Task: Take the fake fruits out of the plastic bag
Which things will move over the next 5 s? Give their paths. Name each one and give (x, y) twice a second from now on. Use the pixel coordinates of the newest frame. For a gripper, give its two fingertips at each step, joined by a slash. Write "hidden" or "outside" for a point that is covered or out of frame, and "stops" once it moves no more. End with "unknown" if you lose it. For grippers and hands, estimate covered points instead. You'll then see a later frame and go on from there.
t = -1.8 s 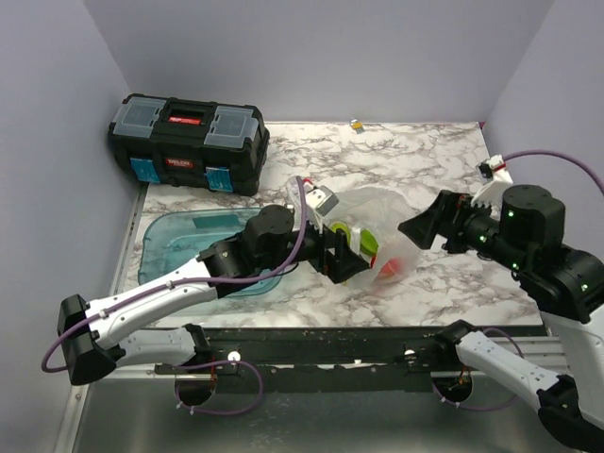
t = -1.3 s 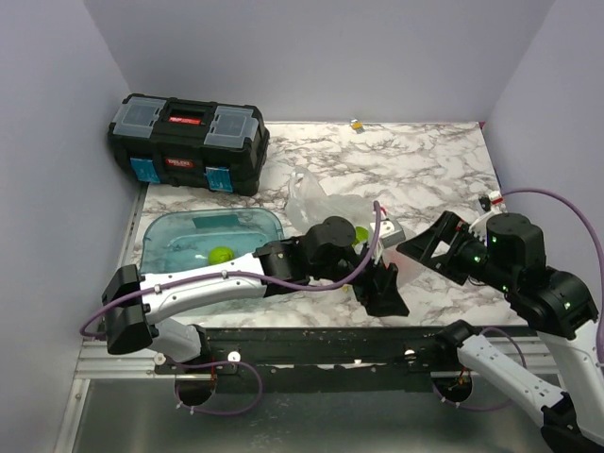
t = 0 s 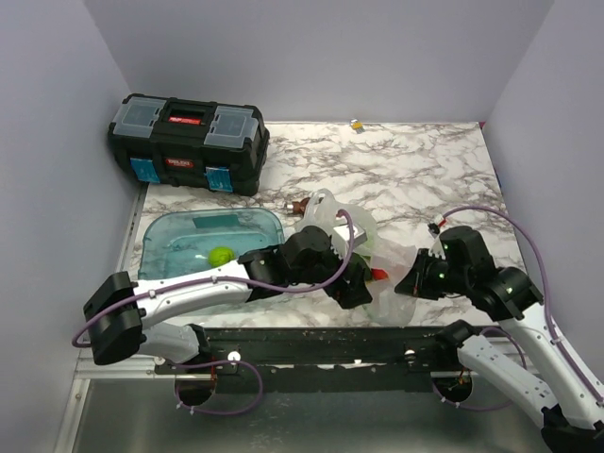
translucent plastic bag: (363, 258) (366, 260) (355, 249) (355, 252) (356, 255) (356, 257) (355, 257) (354, 248) (353, 240) (354, 236) (357, 245)
red fake fruit: (381, 272) (388, 261) hidden hidden (392, 255) (384, 256) (385, 256) (385, 249) (385, 243) (384, 239) (380, 242)
dark green fake avocado: hidden hidden (353, 260) hidden hidden hidden hidden hidden hidden (351, 246) (354, 248)
yellow-green fake pear: (361, 236) (367, 238) (357, 228) (353, 228) (349, 228) (345, 226) (344, 226) (343, 226) (342, 225) (342, 226) (346, 230)
green fake starfruit: hidden (376, 243) (368, 233) (365, 232) (363, 232) hidden hidden hidden hidden (355, 224) (358, 228)
robot's left gripper: (354, 277)/(371, 297) (346, 270)/(358, 279) (338, 275)/(356, 289) (343, 264)/(361, 280) (353, 275)/(371, 291) (345, 282)/(366, 296) (370, 296)/(375, 299) (362, 298)/(363, 300) (362, 280)/(362, 280) (368, 304)/(368, 304) (361, 315)/(372, 355)
robot's right gripper: (396, 289)/(396, 289) (389, 299)/(390, 299) (369, 262)/(393, 263) (377, 236)/(407, 231) (363, 252)/(389, 240) (352, 258)/(378, 245) (352, 256)/(380, 242) (344, 258)/(369, 244) (361, 215)/(361, 215) (362, 188)/(362, 188) (368, 191)/(368, 191)

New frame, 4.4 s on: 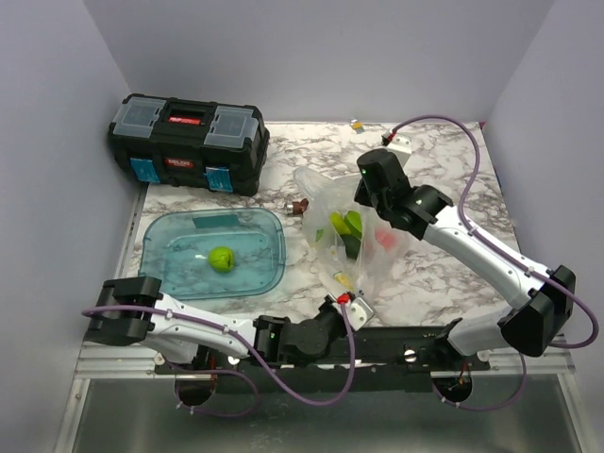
translucent plastic bag: (353, 233) (356, 242) (358, 250) (360, 254) (363, 258) (367, 257) (367, 256) (365, 255) (368, 254) (373, 251) (377, 248)
red fake fruit: (385, 238) (381, 242) (379, 244) (378, 246) (379, 248) (392, 267) (400, 277) (400, 277) (401, 277) (403, 279) (405, 280)
dark green fake avocado: (350, 245) (353, 247) (355, 249) (357, 252) (360, 254) (361, 261) (361, 264) (361, 263) (361, 263) hidden hidden
yellow-green fake pear: (341, 225) (345, 229) (347, 233) (350, 235) (356, 239) (360, 241) (361, 241) (361, 241) (363, 241) (368, 242) (373, 242)
green fake starfruit: (354, 224) (357, 227) (358, 230) (359, 234) (362, 240) (373, 246) (380, 249) (381, 248) (383, 248) (386, 249) (390, 251)
robot's left gripper: (363, 293)/(363, 293) (371, 323)/(381, 355) (316, 262)/(340, 291) (307, 227)/(337, 234) (341, 241)/(343, 242) (327, 214)/(327, 214) (285, 225)/(296, 229) (302, 246)/(312, 255) (345, 256)/(353, 260) (352, 255)/(371, 263) (351, 261)/(379, 271)
robot's right gripper: (362, 186)/(362, 186) (370, 188)/(370, 188) (363, 201)/(363, 201) (363, 205)/(363, 205) (371, 208)/(371, 208) (399, 218)/(399, 218) (385, 225)/(385, 225) (386, 221)/(386, 221) (389, 219)/(389, 219) (388, 225)/(388, 225) (392, 233)/(392, 233)

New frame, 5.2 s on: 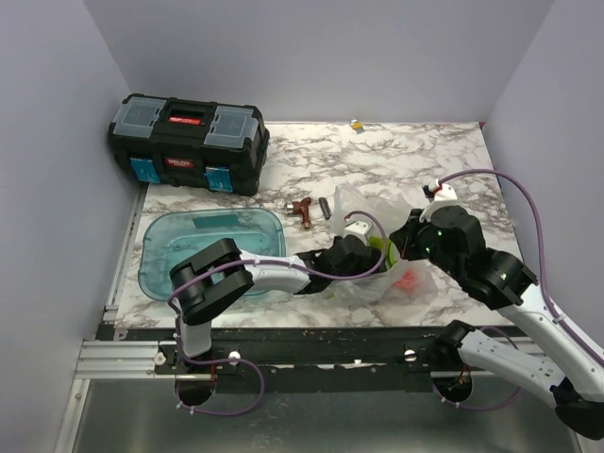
translucent plastic bag: (380, 249) (380, 255) (385, 264) (389, 268) (382, 253) stops
red fake fruit: (406, 279) (408, 280) (403, 278) (401, 277) (386, 262) (385, 257) (390, 258) (390, 259) (389, 261) (373, 266) (333, 270)
dark green fake avocado: hidden (377, 265) (379, 265) hidden (360, 243) hidden hidden hidden hidden (369, 244) (369, 246)
yellow-green fake pear: (376, 245) (377, 245) (383, 238) (394, 236) (385, 224) (388, 222) (397, 226) (401, 227) (402, 227) (398, 228) (394, 230)
green fake starfruit: (391, 251) (387, 253) (394, 251) (401, 240) (395, 229) (399, 227) (408, 230) (412, 231) (412, 230) (409, 227) (407, 225)
robot's left gripper: (355, 266)/(378, 274) (361, 262)/(370, 266) (361, 272)/(380, 284) (376, 268)/(389, 277) (351, 280)/(364, 288) (363, 261)/(380, 271) (375, 250)/(394, 260) (383, 248)/(405, 259) (382, 253)/(401, 263) (365, 257)/(383, 269) (295, 249)/(317, 258)
robot's right gripper: (392, 234)/(392, 234) (392, 240)/(392, 240) (400, 271)/(435, 284) (414, 288)/(417, 290) (385, 274)/(385, 274) (387, 276)/(387, 276) (391, 278)/(391, 278) (393, 280)/(393, 280) stops

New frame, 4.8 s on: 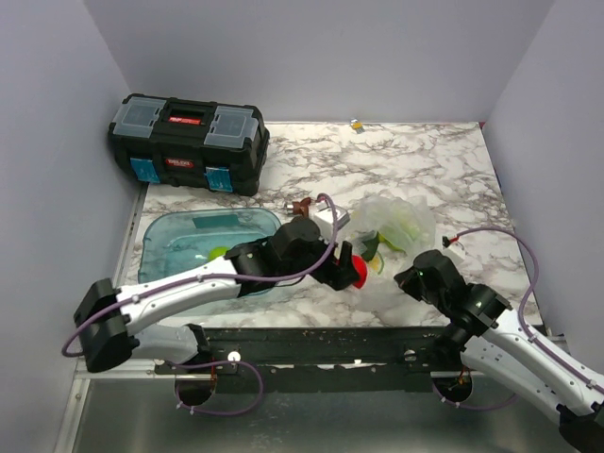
translucent plastic bag: (388, 250) (384, 251) (379, 252) (366, 255) (348, 260) (340, 273) (339, 271) (338, 271) (338, 273) (338, 272) (338, 266)
red fake fruit: (354, 271) (309, 268) (263, 266) (249, 270) (253, 276) hidden (249, 272) stops
dark green fake avocado: (369, 245) (369, 247) (368, 249) hidden hidden (332, 269) (333, 268) (332, 267) (331, 267) hidden hidden
round bumpy green fruit: (221, 259) hidden hidden hidden hidden (202, 265) stops
yellow-green fake pear: (394, 229) (393, 230) (391, 232) (376, 235) (355, 238) (348, 238) (350, 237) (345, 238) (347, 239) (352, 239) (358, 239)
green fake starfruit: (408, 225) (406, 225) (405, 225) (394, 231) (378, 240) (367, 248) (366, 244) (361, 242) (362, 243) (366, 243) (372, 243)
robot's left gripper: (339, 263)/(358, 275) (234, 247)/(259, 245) (230, 263)/(253, 260) (233, 263)/(260, 258) (252, 253)/(278, 254) (324, 279)/(337, 290) (333, 297)/(345, 310) (340, 319)/(347, 325) (331, 274)/(342, 280) (335, 271)/(345, 275) (320, 259)/(346, 264)
robot's right gripper: (397, 277)/(397, 277) (397, 279)/(397, 279) (396, 279)/(396, 279) (383, 282)/(383, 282) (342, 302)/(342, 302) (358, 300)/(360, 300) (357, 289)/(361, 290) stops

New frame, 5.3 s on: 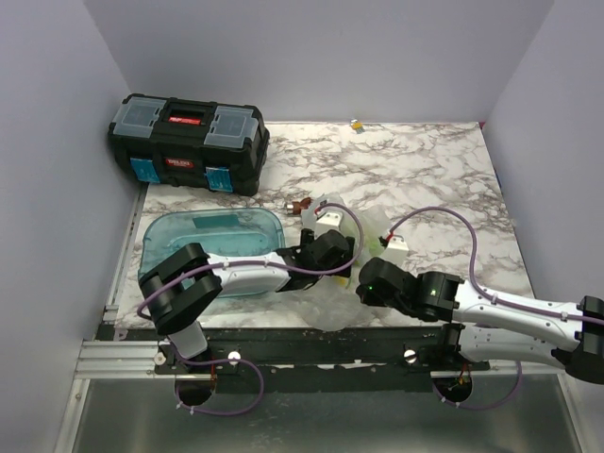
translucent plastic bag: (342, 263) (343, 256) (343, 256) (343, 259) (343, 261) (344, 264) (344, 263) (342, 263) (332, 262) (328, 268) (343, 280)
dark green fake avocado: hidden hidden hidden (329, 266) (290, 253) hidden (255, 249) (260, 253) (262, 251) hidden hidden
yellow-green fake pear: (361, 238) (364, 236) (366, 236) (367, 237) (364, 238) (364, 238) (364, 238) (362, 238) (351, 236) (343, 238) (346, 242)
green fake starfruit: (375, 243) (376, 243) (376, 242) (379, 243) (378, 241) (378, 241) (378, 241) (376, 240) (366, 240) (356, 246) (363, 246)
robot's left gripper: (320, 254)/(347, 260) (327, 247)/(341, 250) (335, 253)/(348, 258) (327, 275)/(338, 281) (266, 253)/(280, 256) (239, 248)/(254, 248) (248, 251)/(262, 248) (241, 247)/(267, 242) (265, 245)/(286, 246) (309, 277)/(322, 282) (319, 273)/(333, 278)
robot's right gripper: (358, 289)/(358, 289) (359, 290)/(359, 290) (359, 290)/(359, 290) (362, 290)/(362, 290) (365, 289)/(365, 289) (366, 290)/(366, 290) (366, 288)/(366, 288) (366, 289)/(366, 289) (347, 293)/(347, 293) (340, 295)/(341, 295) (346, 280)/(378, 288)

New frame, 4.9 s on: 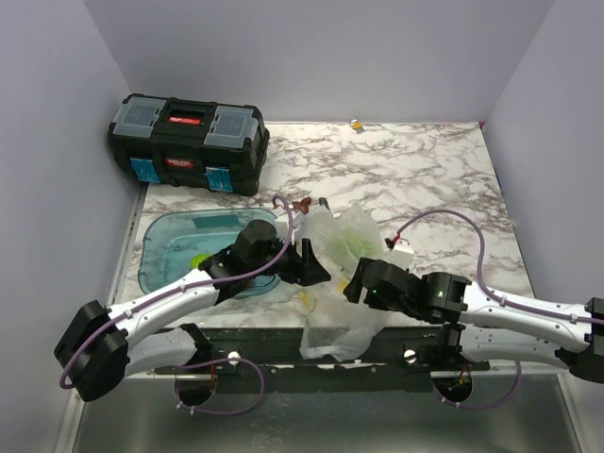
translucent plastic bag: (342, 279) (347, 281) (349, 280) (350, 272) (351, 254) (347, 260) (342, 269) (341, 276) (344, 276) (342, 276) (344, 281)
yellow-green fake pear: (347, 242) (343, 242) (343, 248) (348, 250) (359, 246) (352, 247) (342, 249) (337, 250) hidden hidden hidden
green fake starfruit: (364, 246) (359, 244) (357, 254) (357, 259) hidden hidden hidden hidden (361, 245) hidden hidden
robot's left gripper: (317, 271)/(330, 276) (328, 277)/(341, 283) (340, 276)/(350, 284) (350, 271)/(360, 278) (350, 251)/(374, 263) (354, 255)/(378, 265) (327, 255)/(351, 261) (333, 256)/(354, 258) (340, 258)/(351, 261) (335, 267)/(356, 275) (342, 279)/(369, 290)
robot's right gripper: (345, 289)/(372, 295) (367, 266)/(388, 268) (369, 258)/(369, 258) (366, 259)/(366, 259) (370, 260)/(370, 260) (367, 266)/(367, 266) (333, 273)/(333, 273) (341, 279)/(341, 279) (351, 282)/(351, 282) (328, 279)/(328, 279) (335, 280)/(335, 280)

